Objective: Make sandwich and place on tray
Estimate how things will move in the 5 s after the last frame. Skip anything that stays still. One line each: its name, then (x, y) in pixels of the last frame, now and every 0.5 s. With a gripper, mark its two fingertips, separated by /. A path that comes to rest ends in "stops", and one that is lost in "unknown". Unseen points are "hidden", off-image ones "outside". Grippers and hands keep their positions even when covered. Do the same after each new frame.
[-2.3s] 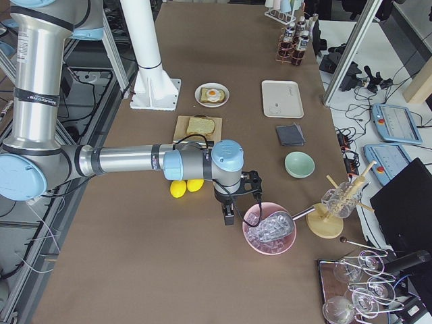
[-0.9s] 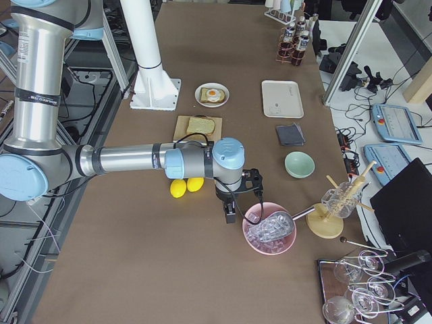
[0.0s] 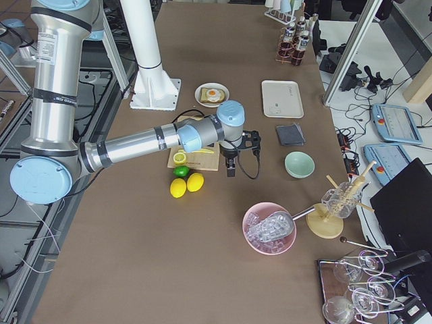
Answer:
plain bread slice: (200, 126) (200, 126) (200, 126) (200, 126) (200, 126) (200, 126) (200, 126) (201, 125) (202, 119) (204, 112) (208, 100)
robot's right gripper: (229, 158)/(230, 178) (223, 136)/(221, 154) (211, 126)/(207, 141) (204, 120)/(201, 135) (202, 123)/(199, 134) (200, 125)/(197, 134) (199, 127)/(197, 135) (198, 129)/(197, 135) (199, 128)/(199, 129) (206, 108)/(206, 109) (210, 91)/(210, 92)

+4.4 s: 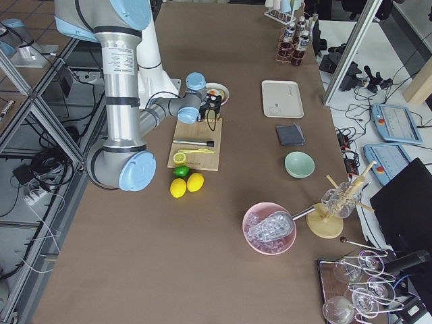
plain bread slice: (203, 115) (207, 103) (211, 92) (211, 91) hidden hidden hidden hidden hidden (211, 90) (211, 90)
robot's left gripper: outside outside outside outside outside outside (232, 7)/(231, 10) (228, 38)/(227, 42) (215, 63)/(215, 66) (211, 75)/(210, 78) (211, 79)/(210, 82)
robot's right gripper: (204, 114)/(204, 115) (210, 94)/(210, 95) (208, 89)/(208, 90) (209, 92)/(208, 93) (208, 93)/(208, 94) (211, 90)/(209, 99) (223, 91)/(220, 106) (229, 105)/(227, 120) (229, 132)/(229, 148) (226, 152)/(228, 169) (223, 163)/(226, 181)

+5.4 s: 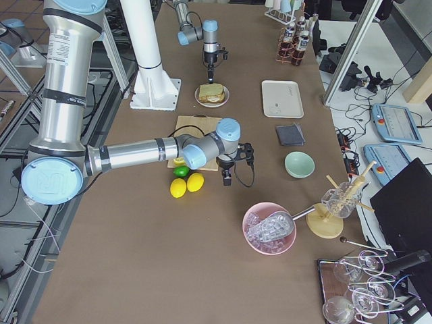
plain bread slice: (211, 90) (211, 90) (211, 90) (212, 90) (213, 89) (231, 86) (252, 84) (265, 85) (274, 88) (281, 90) (281, 91)
round white plate: (212, 95) (212, 95) (212, 95) (212, 95) (214, 93) (233, 91) (254, 88) (267, 89) (276, 91) (283, 93) (282, 94)
bread slice with fried egg: (212, 95) (212, 95) (212, 95) (212, 95) (214, 93) (233, 91) (254, 88) (267, 89) (276, 91) (283, 93) (282, 94)
robot's left gripper: (211, 81)/(210, 83) (212, 83)/(212, 84) (212, 83)/(212, 85) (213, 84)/(213, 84) (214, 83)/(214, 83) (227, 77)/(227, 77) (253, 76)/(253, 76) (273, 78)/(273, 78) (278, 81)/(279, 81) stops

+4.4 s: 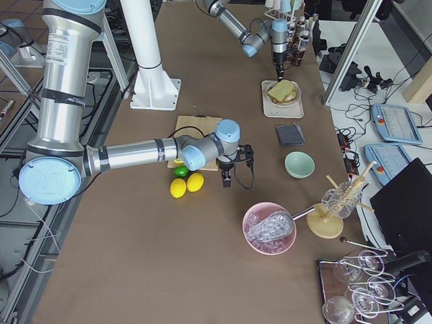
robot's left gripper: (279, 81)/(279, 82) (278, 83)/(278, 83) (278, 82)/(279, 84) (274, 72)/(275, 74) (263, 46)/(263, 48) (251, 17)/(250, 20) outside outside outside stops
robot's right gripper: (223, 166)/(225, 184) (223, 166)/(226, 184) (223, 167)/(225, 185) (224, 166)/(226, 184) (225, 168)/(228, 186) (226, 178)/(230, 198) (222, 204)/(228, 226) (216, 215)/(222, 238) (214, 217)/(219, 240) stops

